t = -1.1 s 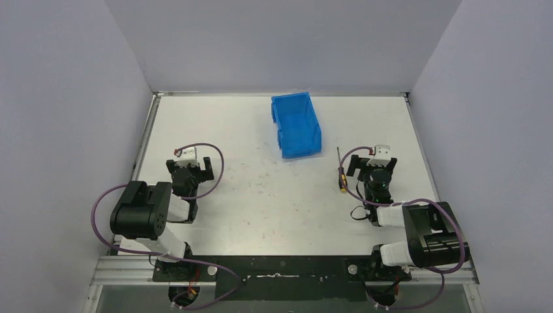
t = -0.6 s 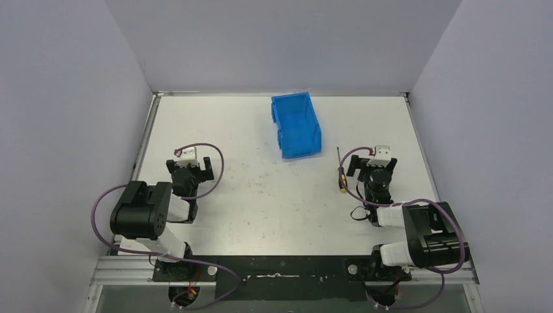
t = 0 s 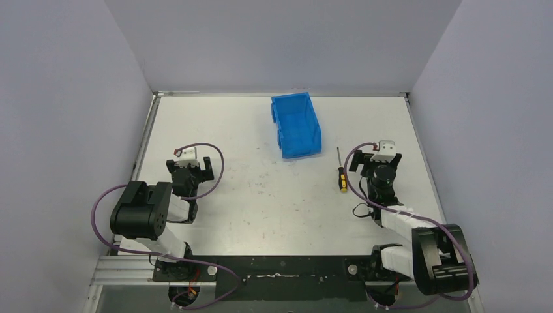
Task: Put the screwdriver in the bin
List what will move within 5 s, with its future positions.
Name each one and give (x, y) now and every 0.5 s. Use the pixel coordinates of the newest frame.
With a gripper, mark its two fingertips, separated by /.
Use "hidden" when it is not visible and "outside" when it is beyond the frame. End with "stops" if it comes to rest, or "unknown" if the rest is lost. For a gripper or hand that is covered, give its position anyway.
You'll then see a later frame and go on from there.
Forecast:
screwdriver with black and yellow handle: (341, 170) (341, 170) (341, 170) (341, 170) (341, 170) (341, 170) (341, 170) (341, 170) (341, 170) (343, 170) (347, 158)
right gripper: (353, 169)/(391, 170) (360, 145)/(402, 147) (370, 120)/(411, 121) (371, 105)/(411, 107) (365, 98)/(400, 101) (353, 107)/(382, 109) (344, 137)/(367, 138) (337, 160)/(359, 161) (335, 169)/(352, 169) (338, 170)/(348, 170) (344, 158)/(351, 158)

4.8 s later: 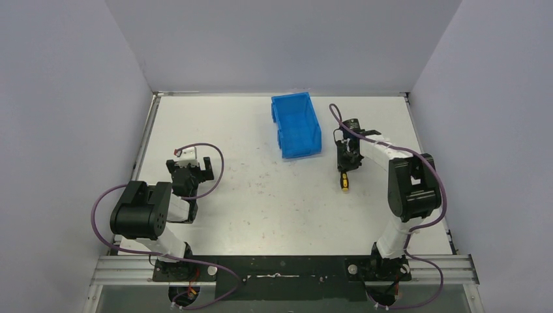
screwdriver with black and yellow handle: (344, 170) (351, 145) (358, 119) (350, 105) (320, 108) (304, 113) (298, 126) (294, 129) (293, 133) stops
right gripper: (340, 170)/(347, 170) (348, 144)/(355, 144) (355, 118)/(363, 118) (346, 104)/(354, 104) (317, 108)/(325, 107) (301, 114)/(309, 113) (295, 127)/(303, 126) (291, 133)/(298, 131) (288, 133)/(301, 131) (288, 122)/(305, 120) (288, 110)/(309, 108)

